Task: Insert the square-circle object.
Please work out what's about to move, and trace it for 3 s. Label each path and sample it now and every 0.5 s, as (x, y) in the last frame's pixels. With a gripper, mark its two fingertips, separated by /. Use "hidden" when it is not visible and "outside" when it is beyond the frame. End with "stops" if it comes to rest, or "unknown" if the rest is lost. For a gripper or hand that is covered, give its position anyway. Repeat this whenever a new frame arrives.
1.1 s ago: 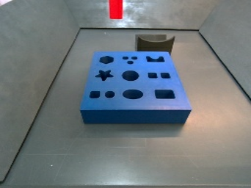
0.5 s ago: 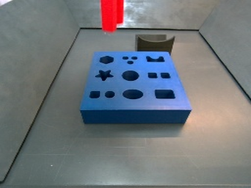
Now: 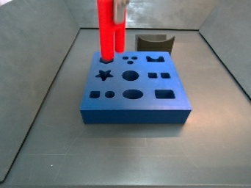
red square-circle peg: (111, 24) (103, 41) (96, 57) (94, 67) (97, 72) (97, 75) (99, 80)
white robot gripper: (119, 23)/(110, 18) (108, 39)/(103, 35) (96, 56)/(96, 51) (93, 66)/(95, 61) (94, 73)/(98, 67) (95, 76)/(97, 70) (96, 80)/(99, 74)

